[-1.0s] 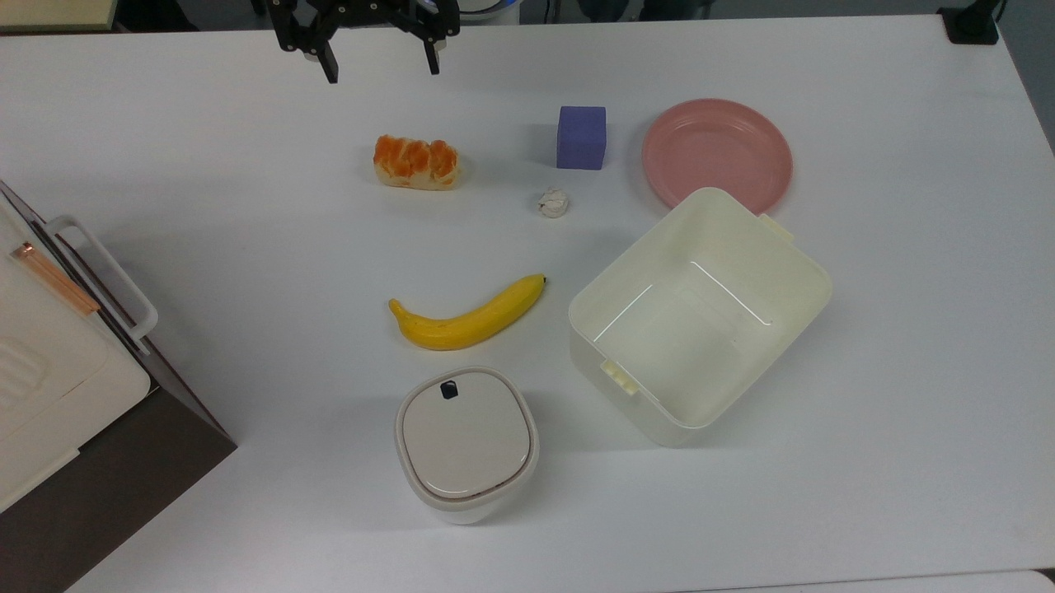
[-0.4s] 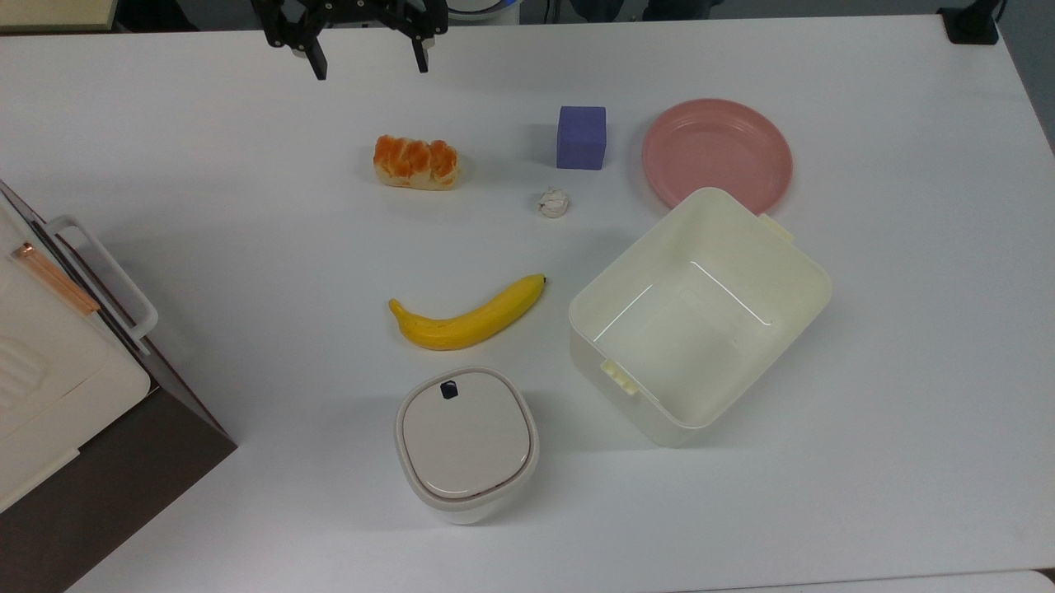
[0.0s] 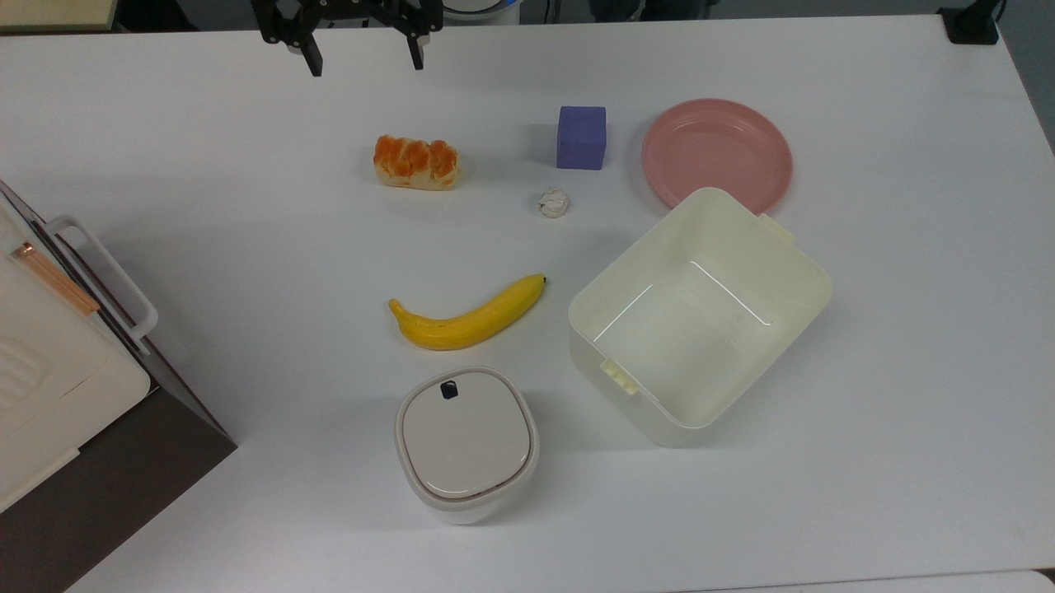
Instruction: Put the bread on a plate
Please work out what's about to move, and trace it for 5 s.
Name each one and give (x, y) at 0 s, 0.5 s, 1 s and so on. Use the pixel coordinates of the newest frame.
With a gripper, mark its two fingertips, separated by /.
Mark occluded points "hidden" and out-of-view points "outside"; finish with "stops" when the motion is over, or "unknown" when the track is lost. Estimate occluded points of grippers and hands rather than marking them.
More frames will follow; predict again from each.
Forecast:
orange-topped bread: (417, 163) (417, 163) (417, 163) (417, 163) (417, 163) (417, 163) (417, 163) (417, 163) (417, 163) (423, 163) (529, 145)
gripper: (321, 66)/(413, 60) (321, 64)/(412, 58) (333, 60)/(422, 50) (337, 79)/(421, 62) (399, 132)/(459, 80) (387, 163)/(424, 102) (396, 171)/(425, 116) (397, 196)/(419, 142) (397, 192)/(415, 139) (414, 181)/(422, 154) (499, 164)/(507, 139)

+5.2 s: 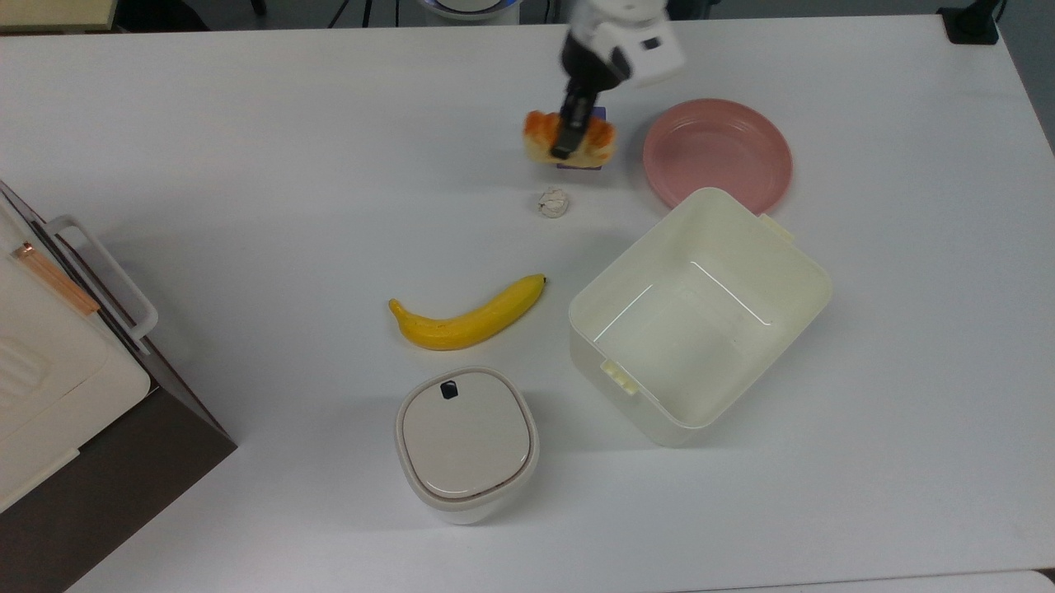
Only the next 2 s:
orange-topped bread: (569, 138) (652, 151) (699, 163) stops
gripper: (557, 155)/(563, 131) (663, 130)/(666, 98) (717, 156)/(723, 107) (675, 118)/(701, 71) (495, 89)/(568, 70)

